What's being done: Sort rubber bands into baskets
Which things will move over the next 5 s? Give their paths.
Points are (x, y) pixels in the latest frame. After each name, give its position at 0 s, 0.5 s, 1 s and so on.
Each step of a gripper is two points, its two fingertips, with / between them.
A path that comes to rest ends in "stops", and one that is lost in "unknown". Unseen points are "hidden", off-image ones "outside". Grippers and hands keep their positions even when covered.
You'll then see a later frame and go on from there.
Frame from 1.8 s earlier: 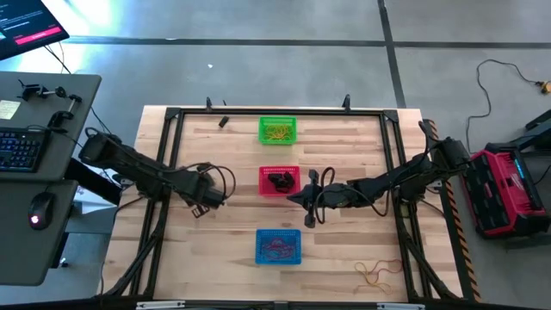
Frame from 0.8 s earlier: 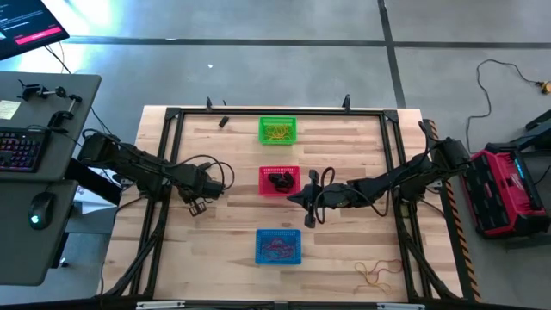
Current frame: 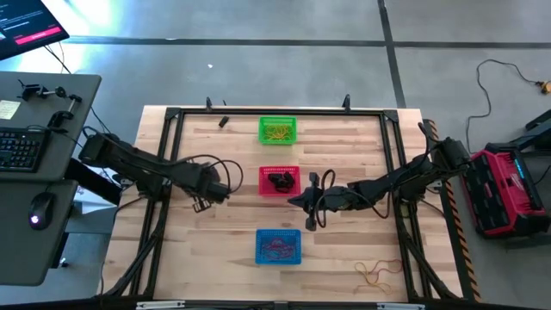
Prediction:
red rubber band: hidden hidden hidden hidden hidden (265, 227) (275, 237) (277, 239) (279, 242) (282, 245) (284, 245)
robot's left gripper: (194, 184)/(194, 184) (201, 175)/(201, 175) (199, 174)/(199, 174) (208, 180)/(208, 180) (247, 200)/(247, 200) (266, 219)/(266, 219) (276, 227)/(276, 227) (277, 227)/(277, 227) (278, 236)/(278, 236) (280, 238)/(280, 238) (283, 238)/(283, 238)

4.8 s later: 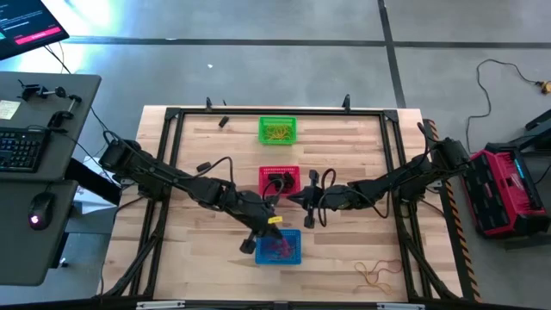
robot's left gripper: (282, 237)/(282, 237) (284, 237)/(284, 237) (283, 240)/(283, 240) (287, 234)/(287, 234) (287, 235)/(287, 235) (283, 248)/(283, 248) (283, 245)/(283, 245) (278, 247)/(278, 247) (275, 242)/(274, 248) (271, 234)/(270, 236) (284, 233)/(284, 233)
robot's right gripper: (287, 197)/(287, 197) (286, 197)/(286, 197) (287, 196)/(287, 196) (286, 200)/(286, 200) (289, 207)/(289, 207) (292, 211)/(292, 211) stops

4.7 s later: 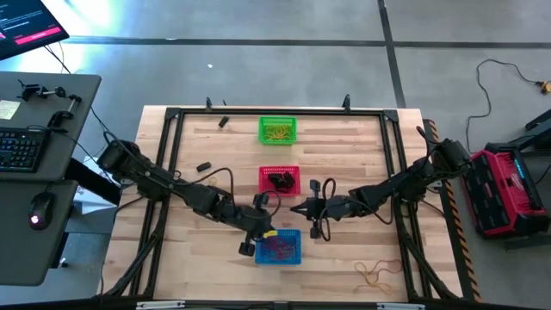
robot's left gripper: (275, 232)/(275, 232) (284, 233)/(284, 233) (273, 208)/(273, 208) (244, 154)/(244, 154) (224, 128)/(224, 129) (214, 126)/(219, 131) (217, 123)/(224, 129) (222, 121)/(229, 126) (224, 122)/(226, 124) (240, 127)/(240, 127) (263, 162)/(263, 162)

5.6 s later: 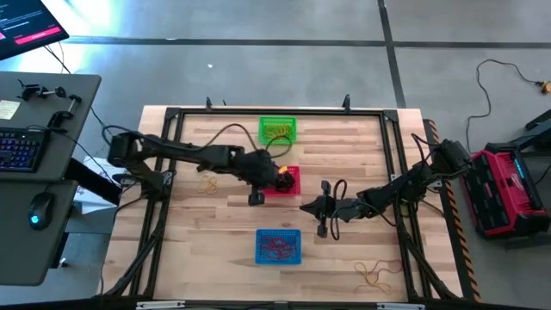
black rubber band: (285, 182) hidden hidden hidden hidden (269, 186) stops
robot's left gripper: (272, 185)/(272, 185) (269, 188)/(269, 188) (268, 188)/(268, 188) (269, 184)/(268, 191) (273, 183)/(273, 185) (279, 194)/(279, 194) (271, 204)/(271, 204) stops
robot's right gripper: (300, 208)/(300, 208) (300, 208)/(300, 208) (300, 208)/(300, 208) (300, 208)/(300, 208) (301, 210)/(301, 210) (304, 220)/(304, 219) (326, 248)/(327, 242) (356, 275)/(361, 267) (362, 276)/(368, 269) stops

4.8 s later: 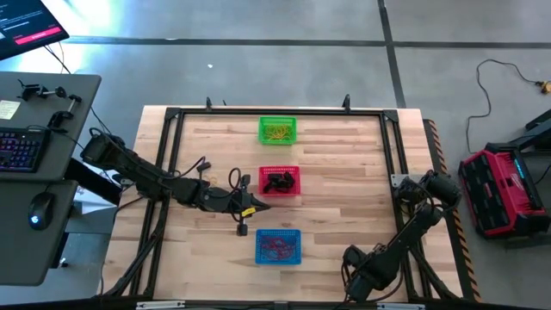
yellow rubber band: (371, 277) (371, 277) hidden hidden hidden hidden hidden hidden (283, 137) (279, 135) (276, 133)
robot's left gripper: (270, 208)/(270, 208) (270, 206)/(270, 206) (268, 203)/(268, 203) (267, 207)/(267, 207) (267, 209)/(267, 209) (266, 213)/(266, 213) (264, 208)/(264, 208) (267, 196)/(267, 196) (268, 181)/(268, 181) (266, 160)/(266, 160) (263, 159)/(263, 159)
robot's right gripper: (362, 276)/(368, 269) (362, 272)/(362, 272) (354, 268)/(354, 268) (362, 277)/(368, 269) (361, 274)/(363, 271) (348, 267)/(348, 266) (324, 218)/(324, 218) (299, 161)/(299, 161) (282, 127)/(282, 127) (275, 121)/(275, 121) (278, 131)/(278, 131)

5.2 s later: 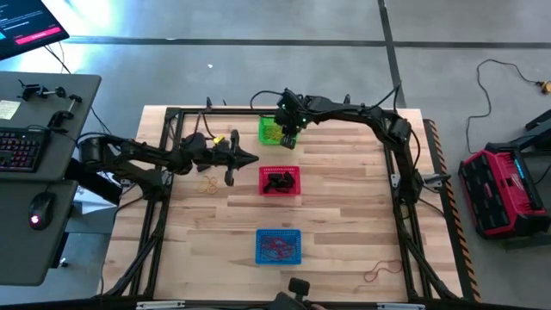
black rubber band: (203, 166) (203, 166) (203, 166) hidden hidden hidden hidden hidden hidden hidden (287, 180)
robot's left gripper: (259, 158)/(259, 158) (247, 153)/(247, 153) (232, 165)/(232, 165) (227, 167)/(227, 167) (212, 171)/(213, 173) (206, 161)/(209, 169) (202, 160)/(206, 168) (203, 166)/(204, 169) (213, 166)/(213, 166) (261, 171)/(261, 171) (273, 183)/(273, 183)
robot's right gripper: (282, 133)/(282, 133) (284, 134)/(286, 128) (274, 126)/(274, 125) (267, 141)/(267, 141) (279, 161)/(279, 161) (287, 163)/(287, 163) (287, 163)/(287, 163) (287, 164)/(287, 164) (288, 172)/(288, 172) (295, 173)/(295, 173) (310, 174)/(310, 174)

